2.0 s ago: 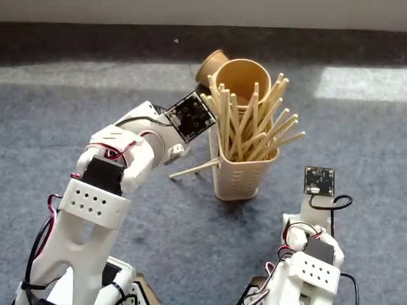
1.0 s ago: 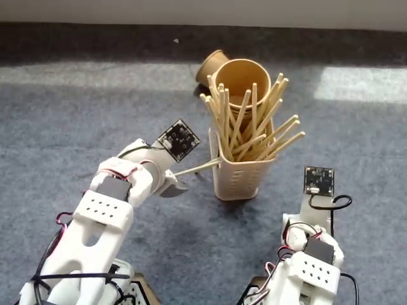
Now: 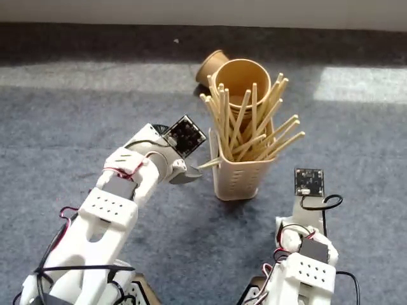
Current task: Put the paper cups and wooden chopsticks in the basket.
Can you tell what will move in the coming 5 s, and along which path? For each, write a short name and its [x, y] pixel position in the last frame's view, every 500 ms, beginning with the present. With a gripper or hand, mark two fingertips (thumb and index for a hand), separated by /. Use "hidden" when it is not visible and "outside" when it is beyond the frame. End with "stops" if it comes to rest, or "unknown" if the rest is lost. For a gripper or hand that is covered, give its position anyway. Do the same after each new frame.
wooden chopstick: [219, 161] [219, 161] [212, 155] [183, 147] [173, 154] [175, 151] [177, 148] [160, 132] [126, 96] [159, 79] [244, 88]
beige plastic basket: [242, 154] [242, 154] [242, 154] [242, 154] [242, 154] [242, 154] [242, 154] [242, 151] [243, 145] stops
left gripper: [172, 128]/[203, 174] [179, 141]/[211, 184] [170, 150]/[176, 158] [141, 138]/[146, 146] [81, 91]/[89, 97] [115, 109]/[122, 118] [148, 128]/[155, 140] [157, 128]/[162, 140] [129, 96]/[134, 103] [158, 73]/[166, 79] [237, 77]/[250, 82]

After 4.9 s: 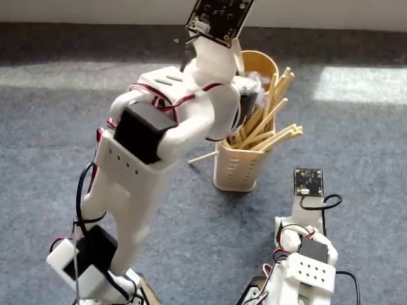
brown paper cup: hidden hidden hidden [216, 70] [216, 70] [216, 70] [216, 70] [216, 70] [217, 71] [203, 71] [175, 74]
wooden chopstick: [244, 86] [243, 98] [242, 110] [240, 122] [244, 129] [245, 133] stops
beige plastic basket: [243, 146] [243, 146] [243, 146] [243, 146] [246, 152] stops
left gripper: [244, 76]/[258, 81] [206, 79]/[220, 85] [168, 81]/[183, 88] [130, 84]/[145, 91] [153, 109]/[166, 139] [155, 106]/[173, 142] [135, 61]/[172, 72] [155, 41]/[199, 39] [184, 45]/[225, 43] [176, 53]/[204, 54] [149, 61]/[165, 61]
human hand: outside outside outside outside outside outside outside [130, 301]/[132, 282] [148, 302]/[165, 291] outside outside

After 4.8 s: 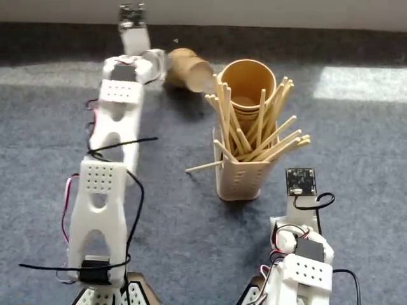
brown paper cup: [189, 70] [154, 81] [119, 92] [106, 98] [102, 98] [82, 102] [43, 116] [43, 119] [43, 117] [45, 109] [54, 94]
left gripper: [159, 59]/[175, 59] [134, 65]/[150, 64] [109, 71]/[126, 69] [94, 92]/[114, 97] [83, 113]/[105, 126] [59, 121]/[80, 137] [10, 132]/[37, 151] [10, 107]/[39, 114] [4, 116]/[27, 127] [13, 125]/[40, 138] [28, 116]/[54, 124]

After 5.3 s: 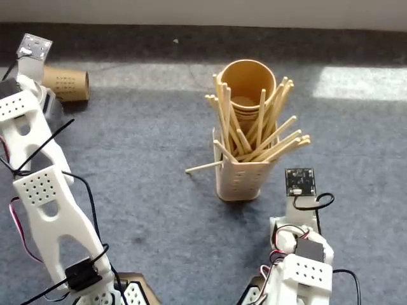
brown paper cup: [62, 84] [64, 78] [65, 73] [66, 72] [62, 90] [59, 108] [65, 133] [77, 162] [71, 149] [65, 137] [58, 124]
left gripper: [37, 113]/[62, 121] [43, 112]/[69, 120] [49, 112]/[75, 118] [52, 109]/[79, 115] [44, 97]/[68, 103] [36, 84]/[57, 91] [24, 110]/[46, 122] [10, 162]/[37, 183] [26, 153]/[47, 168] [43, 144]/[58, 153] [60, 135]/[69, 139]

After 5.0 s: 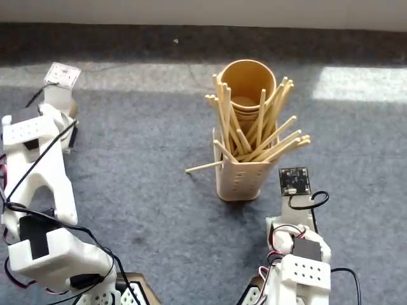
brown paper cup: [58, 124] [158, 87] [257, 49] [244, 49] [202, 59] [167, 100] [135, 164] [112, 197] [116, 205] [119, 204] [120, 209]
left gripper: [60, 135]/[69, 139] [144, 99]/[153, 104] [228, 63]/[236, 69] [224, 61]/[232, 67] [198, 66]/[205, 74] [190, 58]/[201, 81] [194, 41]/[213, 89] [57, 121]/[74, 128] [73, 175]/[93, 187] [71, 159]/[95, 172] [94, 184]/[118, 196]

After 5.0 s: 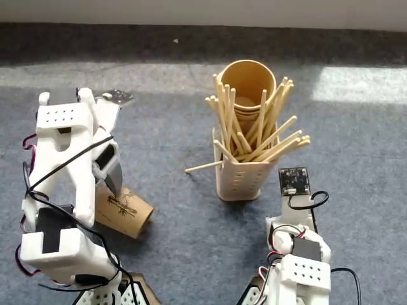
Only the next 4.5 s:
brown paper cup: [120, 209] [119, 214] [172, 139] [226, 63] [265, 35] [255, 33] [244, 54] [241, 60] [239, 61] [250, 71]
left gripper: [94, 184]/[118, 196] [99, 194]/[107, 196] [158, 131]/[167, 135] [217, 68]/[227, 75] [259, 49]/[269, 56] [250, 49]/[260, 57] [237, 72]/[247, 79] [232, 76]/[242, 84] [230, 76]/[239, 85] [223, 65]/[240, 102]

